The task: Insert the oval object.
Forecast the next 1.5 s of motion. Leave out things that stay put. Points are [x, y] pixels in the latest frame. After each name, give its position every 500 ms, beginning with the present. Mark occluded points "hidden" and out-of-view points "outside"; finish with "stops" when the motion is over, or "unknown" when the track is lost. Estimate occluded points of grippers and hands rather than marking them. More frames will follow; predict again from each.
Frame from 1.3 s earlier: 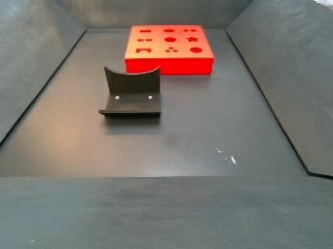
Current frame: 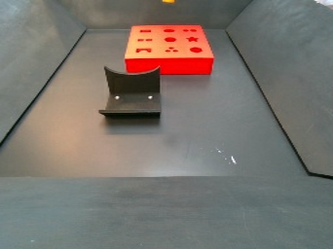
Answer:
yellow oval peg: [168, 1] [167, 8] [167, 12] [169, 15]

